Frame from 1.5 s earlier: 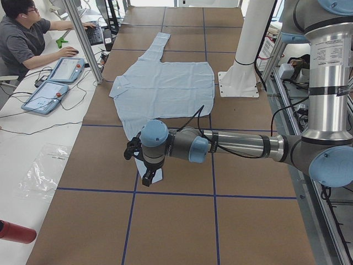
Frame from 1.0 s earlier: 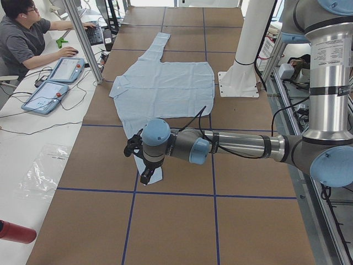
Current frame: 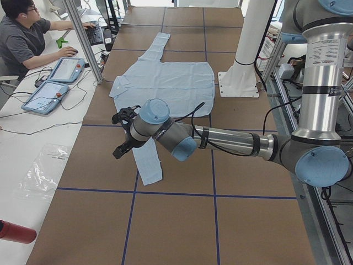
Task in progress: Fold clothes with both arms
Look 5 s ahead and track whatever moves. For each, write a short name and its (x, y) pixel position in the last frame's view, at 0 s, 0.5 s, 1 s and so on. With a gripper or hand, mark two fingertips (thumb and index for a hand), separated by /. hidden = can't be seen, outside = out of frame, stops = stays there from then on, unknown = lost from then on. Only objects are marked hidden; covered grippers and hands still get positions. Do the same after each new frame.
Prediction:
robot's left gripper: (117, 155)/(134, 144) (118, 155)/(135, 144) (118, 155)/(135, 144) (118, 155)/(135, 144) (118, 155)/(135, 144) (118, 155)/(135, 145) (118, 155)/(135, 145) (118, 156)/(135, 145) (118, 157)/(135, 146) (118, 158)/(135, 147) (119, 162)/(135, 150)
robot's right gripper: (169, 8)/(167, 4) (161, 24)/(160, 20) (159, 31)/(159, 27) (160, 35)/(160, 31) (160, 36)/(160, 33) (161, 36)/(160, 34) (160, 35)/(160, 35) (156, 32)/(156, 32) (148, 35)/(148, 35) (143, 50)/(143, 49) (142, 60)/(142, 60)

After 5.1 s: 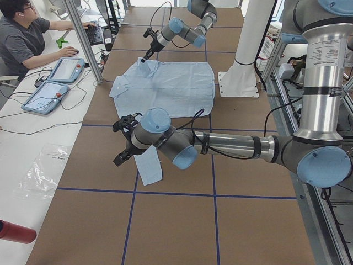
hand on the left: (73, 50)/(79, 51) (60, 49)/(65, 52) (48, 49)/(51, 52) (35, 49)/(36, 52) (22, 72)/(24, 75) (20, 74)/(22, 77) (20, 73)/(22, 76) (21, 71)/(24, 74) (32, 63)/(34, 66) (42, 54)/(45, 57) (52, 50)/(56, 53)
hand on the right: (87, 28)/(95, 25) (73, 27)/(80, 26) (59, 25)/(64, 27) (45, 24)/(49, 28) (38, 42)/(42, 45) (35, 48)/(38, 52) (33, 53)/(36, 57) (31, 58)/(34, 62) (35, 55)/(38, 59) (40, 52)/(42, 57) outside
robot's left gripper: (119, 163)/(135, 151) (119, 166)/(135, 154) (119, 168)/(135, 155) (118, 173)/(134, 160) (130, 178)/(140, 161) (145, 176)/(151, 159) (152, 178)/(155, 163) (156, 179)/(158, 168) stops
robot's right gripper: (142, 63)/(142, 63) (144, 77)/(145, 77) (143, 83)/(145, 80) (134, 72)/(139, 65) (134, 51)/(136, 44) (144, 30)/(143, 25) (151, 24)/(149, 19) stops

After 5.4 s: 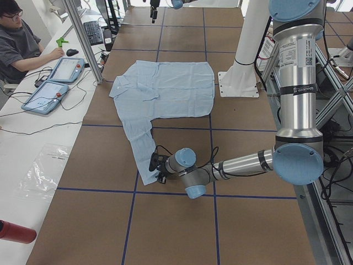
light blue shirt: (159, 98) (159, 98) (159, 98) (160, 97) (160, 95) (161, 93) (162, 92) stops
hand on the left: (60, 49)/(64, 52) (59, 49)/(63, 52) (59, 49)/(63, 52) (58, 49)/(62, 52) (58, 49)/(62, 52) (55, 47)/(59, 51) (50, 45)/(54, 49) (46, 43)/(49, 48) stops
robot's left gripper: (157, 177)/(158, 170) (158, 175)/(158, 173) (157, 169)/(157, 168) (149, 151)/(149, 151) (135, 119)/(135, 119) (131, 88)/(131, 88) (141, 71)/(141, 71) (151, 69)/(151, 69) (157, 72)/(158, 68) (157, 74)/(162, 65) (165, 83)/(170, 74)
robot's right gripper: (153, 24)/(151, 19) (153, 24)/(151, 19) (153, 24)/(151, 19) (153, 24)/(151, 19) (153, 24)/(151, 19) (153, 24)/(151, 19) (153, 24)/(151, 19) (153, 24)/(151, 19) (153, 25)/(152, 20) (153, 28)/(153, 23) (166, 41)/(167, 36)

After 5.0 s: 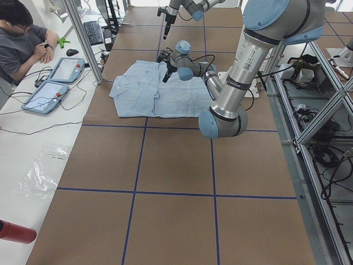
robot's left gripper: (164, 82)/(169, 73) (184, 98)/(187, 87) (207, 109)/(206, 98) (208, 114)/(207, 106) (207, 116)/(206, 108) (206, 117)/(206, 110) (206, 113)/(206, 113) (206, 111)/(206, 111) (204, 108)/(204, 108) stops
robot's right gripper: (164, 40)/(166, 36) (187, 50)/(188, 46) (195, 54)/(195, 50) (195, 55)/(195, 50) (195, 55)/(195, 50) (195, 54)/(195, 50) (195, 55)/(195, 50) (196, 57)/(197, 52) (200, 61)/(201, 57) (204, 63)/(204, 60) (206, 65)/(206, 62)

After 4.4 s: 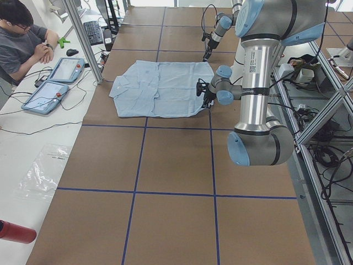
light blue shirt: (163, 91) (163, 91) (163, 91) (164, 90) (167, 89) (171, 87) (173, 86) (168, 87) (163, 88) stops
robot's left gripper: (202, 108)/(202, 108) (202, 108)/(202, 108) (202, 108)/(202, 108) (202, 107)/(202, 107) (213, 85)/(213, 85) (221, 75)/(221, 75) (186, 87)/(186, 87) (157, 90)/(157, 90) (144, 103)/(144, 103) (141, 111)/(141, 111) (144, 108)/(146, 102)
robot's right gripper: (204, 63)/(204, 60) (205, 65)/(205, 62) (206, 66)/(206, 64) (205, 64)/(205, 64) (210, 44)/(210, 44) (212, 32)/(212, 32) (191, 37)/(191, 37) (166, 40)/(166, 40) (151, 52)/(151, 52) (148, 55)/(148, 55) (148, 55)/(150, 52)

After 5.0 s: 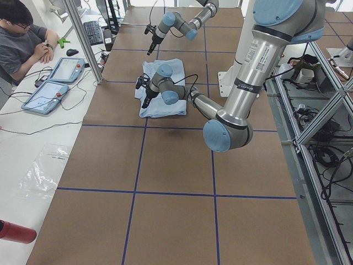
light blue shirt: (162, 89) (162, 89) (162, 89) (162, 89) (161, 91) (157, 96) (152, 99) (143, 99) (141, 101) stops
robot's left gripper: (143, 108)/(145, 103) (162, 110)/(165, 99) (178, 114)/(180, 103) (180, 113)/(182, 106) (181, 111)/(181, 110) (165, 118)/(165, 118) (128, 122)/(128, 122) (108, 109)/(108, 109) (110, 110)/(115, 104) (125, 115)/(132, 104) (131, 117)/(138, 105)
robot's right gripper: (148, 56)/(150, 52) (152, 52)/(155, 46) (153, 51)/(155, 45) (153, 52)/(155, 46) (153, 52)/(155, 46) (154, 52)/(156, 46) (155, 55)/(158, 49) (159, 56)/(161, 51) (160, 60)/(164, 54) (169, 70)/(176, 65) (172, 80)/(179, 78)

